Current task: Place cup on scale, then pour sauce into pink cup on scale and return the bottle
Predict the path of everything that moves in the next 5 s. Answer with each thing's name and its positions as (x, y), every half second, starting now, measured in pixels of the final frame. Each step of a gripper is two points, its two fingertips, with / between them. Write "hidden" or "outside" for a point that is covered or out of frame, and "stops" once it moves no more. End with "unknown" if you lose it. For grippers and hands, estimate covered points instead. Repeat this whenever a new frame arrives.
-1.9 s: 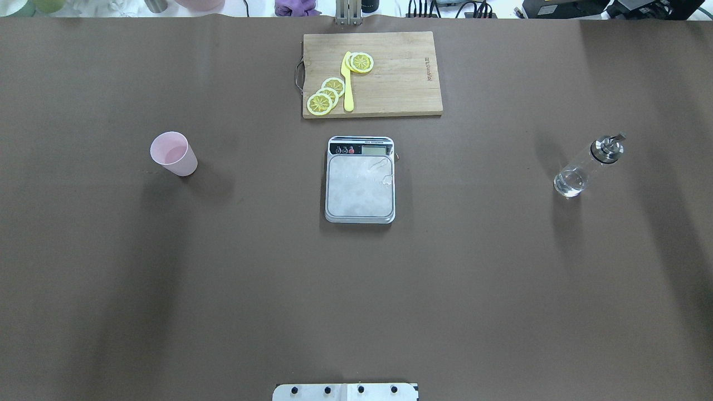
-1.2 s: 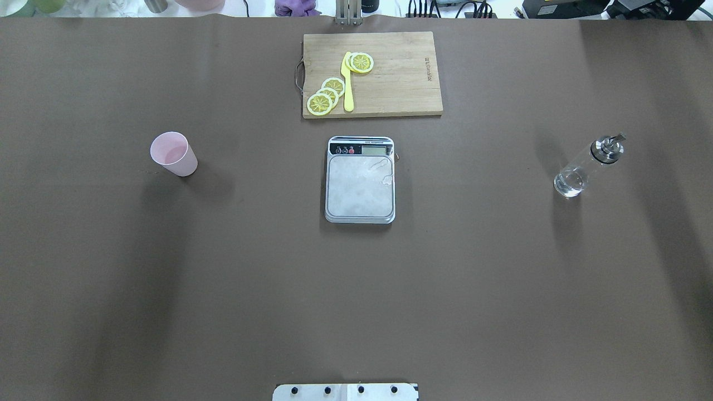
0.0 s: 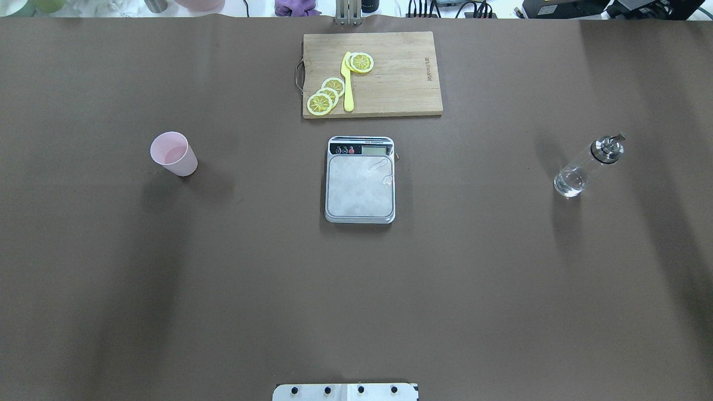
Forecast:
robot's left gripper: outside outside outside outside outside outside/(29, 76) (93, 126)/(140, 112) (119, 143)/(161, 131) (134, 157)/(173, 148) (139, 160)/(172, 153) (146, 160)/(170, 154)

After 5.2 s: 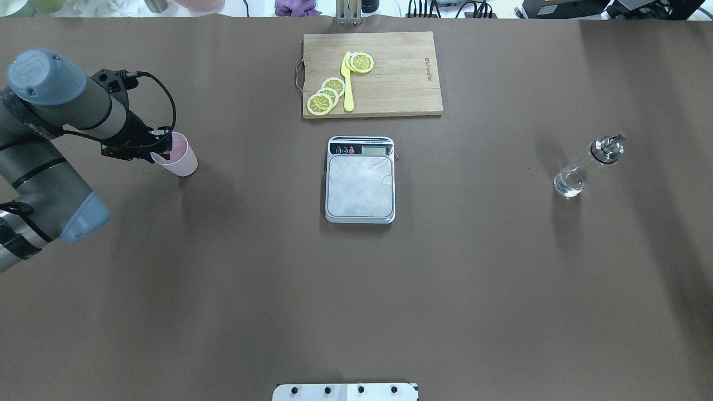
pink cup: (174, 154) (174, 154) (174, 154) (175, 154) (170, 140) (182, 123) (246, 133) (310, 144) (355, 157) (361, 171) (361, 172)
robot's left gripper: (152, 158)/(167, 155) (154, 157)/(169, 154) (153, 157)/(167, 153) (152, 158)/(163, 156) (152, 146)/(153, 145) (152, 108)/(153, 108) (235, 115)/(237, 114) (316, 134)/(317, 133) (340, 169)/(341, 168) (345, 177)/(346, 176) (331, 180)/(358, 162)

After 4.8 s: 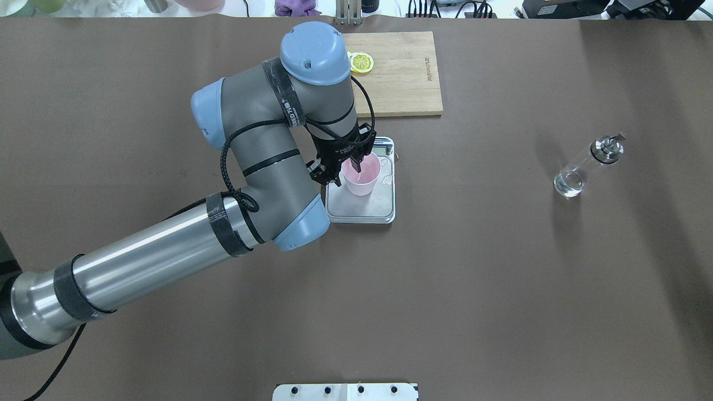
robot's left gripper: (338, 181)/(353, 170) (305, 169)/(346, 143) (259, 162)/(303, 135) (247, 161)/(291, 135) (234, 164)/(278, 140) stops
robot's right gripper: outside outside outside (662, 142)/(707, 140) (645, 132)/(690, 129) (640, 153)/(684, 143) (628, 171)/(669, 162) (622, 168)/(661, 159) (617, 180)/(655, 169) (595, 196)/(635, 184) (569, 197)/(605, 185)

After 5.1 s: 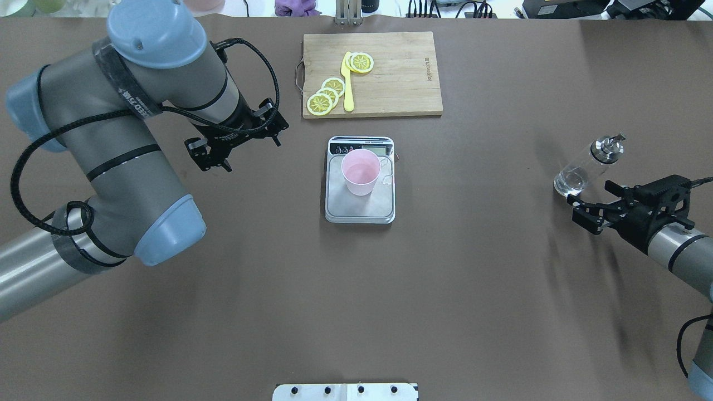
glass sauce bottle with metal spout: (588, 166) (588, 166) (588, 166) (588, 166) (588, 166) (585, 163) (591, 149) (598, 130) (586, 100) (533, 75) (490, 96)
robot's right gripper: (568, 196)/(603, 184) (572, 190)/(607, 176) (573, 182)/(607, 169) (570, 172)/(603, 161) (565, 167)/(602, 153) (560, 162)/(595, 149) (561, 151)/(586, 142) (575, 127)/(601, 118) (562, 98)/(591, 85) (509, 79)/(538, 58) (473, 103)/(501, 80)

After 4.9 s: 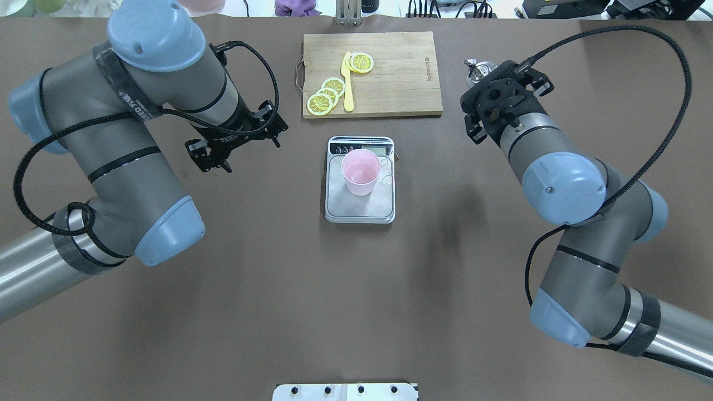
glass sauce bottle with metal spout: (491, 92) (480, 115) (469, 135) (461, 137) (452, 139) (445, 139) (443, 136) (442, 132) (439, 129) stops
robot's left gripper: (230, 166)/(274, 144) (226, 168)/(270, 146) (221, 169)/(265, 148) (217, 171)/(261, 151) (217, 171)/(261, 151) (210, 169)/(254, 151) (192, 163)/(238, 150) (161, 163)/(209, 154) (156, 162)/(204, 153) (154, 159)/(202, 150) (153, 155)/(201, 146)
robot's right gripper: (477, 100)/(505, 78) (464, 117)/(486, 92) (454, 137)/(471, 113) (446, 143)/(457, 121) (442, 142)/(447, 120) (437, 141)/(440, 119) (436, 139)/(437, 118) (438, 135)/(435, 114) (434, 131)/(429, 110) (428, 130)/(429, 108) (427, 132)/(434, 112)

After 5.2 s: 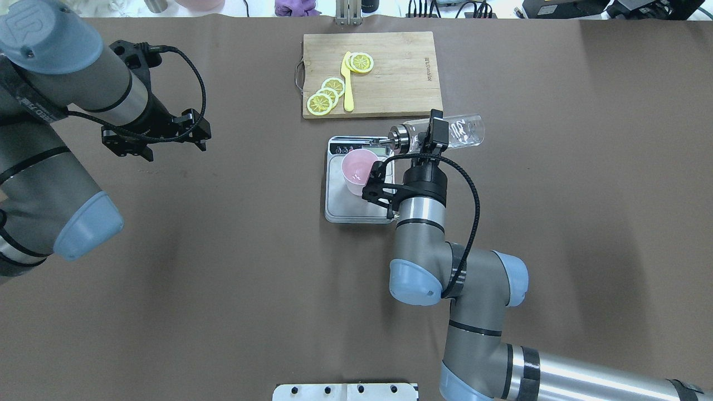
glass sauce bottle with metal spout: (435, 134) (461, 120) (498, 108) (541, 93) (577, 95) (601, 105) (603, 116) (603, 125) (604, 130) (606, 133) (608, 135)
robot's left gripper: (153, 155)/(201, 146) (149, 150)/(197, 141) (105, 135)/(155, 137) outside/(28, 115) outside outside stops
robot's right gripper: (426, 133)/(436, 112) (445, 118)/(467, 98) (489, 106)/(517, 87) (524, 87)/(556, 71) (560, 89)/(593, 78) (579, 98)/(610, 92) (582, 110)/(611, 105) (581, 119)/(610, 114) (583, 124)/(611, 119) (584, 125)/(612, 120) (587, 129)/(615, 124)

